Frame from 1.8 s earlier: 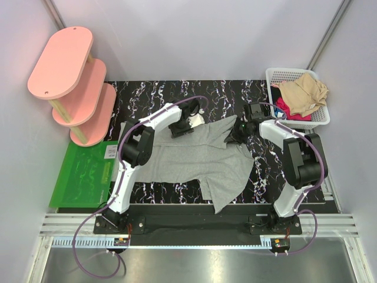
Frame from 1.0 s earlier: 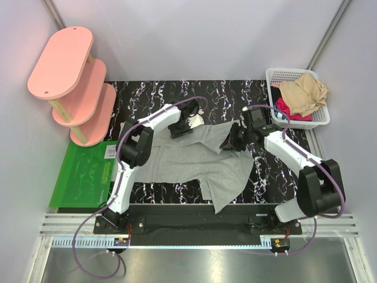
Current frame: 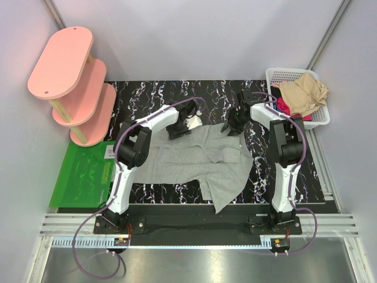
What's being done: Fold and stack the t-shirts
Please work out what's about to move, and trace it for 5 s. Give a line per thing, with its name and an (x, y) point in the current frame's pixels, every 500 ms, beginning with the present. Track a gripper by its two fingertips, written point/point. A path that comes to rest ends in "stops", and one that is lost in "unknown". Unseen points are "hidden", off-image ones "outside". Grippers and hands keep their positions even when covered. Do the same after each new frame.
grey t-shirt: (190, 159) (190, 158) (190, 156) (190, 156) (190, 156) (191, 152) (191, 148) (192, 145) stops
robot's left gripper: (168, 131)/(171, 139) (164, 131)/(167, 139) (147, 114)/(153, 123) (126, 131)/(133, 137) (127, 138)/(134, 144) (130, 134)/(136, 139) (131, 129)/(137, 135) (128, 130)/(134, 135) (115, 135)/(127, 145) (117, 167)/(127, 176) (118, 165)/(129, 174)
robot's right gripper: (222, 131)/(229, 135) (234, 124)/(239, 127) (238, 124)/(244, 127) (220, 140)/(227, 143) (221, 146)/(228, 148) (220, 144)/(224, 147) (219, 133)/(223, 136) (228, 133)/(236, 137) (224, 143)/(236, 144) (229, 186)/(240, 187) (229, 197)/(240, 198)

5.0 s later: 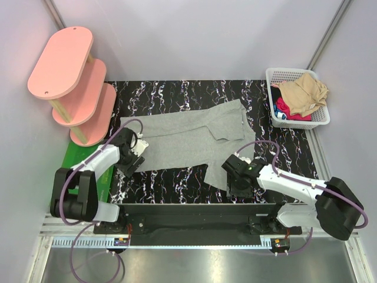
grey t-shirt: (193, 144) (193, 144) (193, 144) (193, 143) (194, 145) (194, 149) (194, 149) (192, 144) (190, 141) (188, 140) (188, 138)
robot's left gripper: (118, 166)/(129, 175) (119, 164)/(129, 173) (120, 164)/(129, 172) (125, 166)/(125, 166) (124, 166)/(124, 166) (121, 166)/(121, 166) (119, 163)/(119, 163) (122, 146)/(122, 146) (121, 145)/(121, 145) (121, 142)/(121, 142) (115, 127)/(124, 137)
robot's right gripper: (229, 197)/(240, 198) (228, 193)/(239, 194) (231, 192)/(240, 192) (235, 191)/(235, 191) (235, 193)/(235, 193) (240, 197)/(240, 197) (242, 189)/(242, 189) (240, 156)/(240, 156) (237, 132)/(237, 132) (237, 127)/(237, 127) (235, 118)/(235, 118)

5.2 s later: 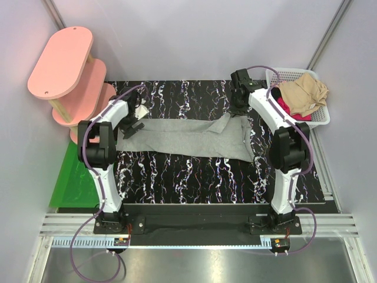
robot's left gripper: (112, 124)/(124, 138) (129, 131)/(140, 146) (121, 133)/(134, 147) (117, 134)/(130, 146) (118, 135)/(130, 147) stops
robot's right gripper: (233, 116)/(233, 116) (228, 102)/(241, 104) (223, 127)/(232, 130) (212, 124)/(220, 127) (212, 126)/(220, 129) (216, 131)/(219, 132) (217, 123)/(217, 123) (218, 127)/(228, 130) (217, 128)/(225, 131) (218, 129)/(219, 129) (215, 123)/(215, 123)

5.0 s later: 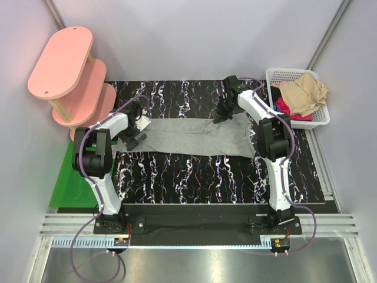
robot's left gripper: (116, 136)/(128, 149) (116, 136)/(128, 149) (115, 132)/(128, 145) (129, 124)/(141, 138) (129, 131)/(139, 145) (139, 155)/(148, 169) (151, 167)/(160, 180) (168, 163)/(177, 174) (119, 120)/(139, 132) (96, 148)/(116, 150) (92, 149)/(111, 148)
robot's right gripper: (215, 123)/(215, 123) (202, 110)/(211, 115) (223, 119)/(233, 123) (225, 137)/(235, 141) (228, 138)/(240, 143) (226, 119)/(237, 125) (224, 105)/(230, 111) (225, 94)/(230, 101) (196, 97)/(214, 95) (170, 180)/(182, 164) (146, 191)/(157, 174)

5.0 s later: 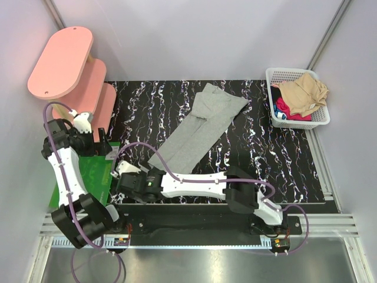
grey t-shirt: (194, 137) (194, 137) (194, 137) (194, 137) (193, 140) (191, 146) (192, 145) (194, 142) (197, 138) stops
robot's right gripper: (146, 191)/(157, 174) (150, 187)/(161, 173) (151, 188)/(162, 176) (154, 184)/(158, 180) (157, 181)/(157, 181) (154, 200)/(154, 200) (166, 169)/(166, 169) (183, 148)/(183, 148) (191, 143)/(193, 142) (195, 121)/(210, 113) (178, 176)/(188, 160)

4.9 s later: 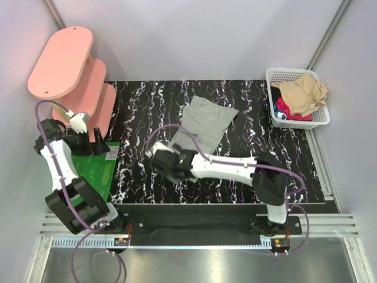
grey t-shirt: (197, 138) (197, 138) (197, 138) (197, 138) (197, 139) (194, 145) (182, 158) (184, 153) stops
robot's left gripper: (92, 150)/(109, 149) (93, 150)/(110, 149) (93, 150)/(110, 149) (93, 150)/(110, 149) (92, 149)/(109, 148) (92, 149)/(109, 148) (92, 149)/(109, 148) (90, 146)/(108, 146) (91, 147)/(108, 147) (101, 151)/(117, 155) (131, 144)/(143, 155)
robot's right gripper: (179, 173)/(189, 158) (175, 183)/(184, 168) (172, 182)/(180, 168) (175, 172)/(183, 160) (178, 169)/(181, 167) (176, 179)/(176, 179) (164, 179)/(165, 178) (177, 152)/(178, 151) (185, 139)/(186, 139) (190, 134)/(202, 131) (192, 120)/(204, 122)

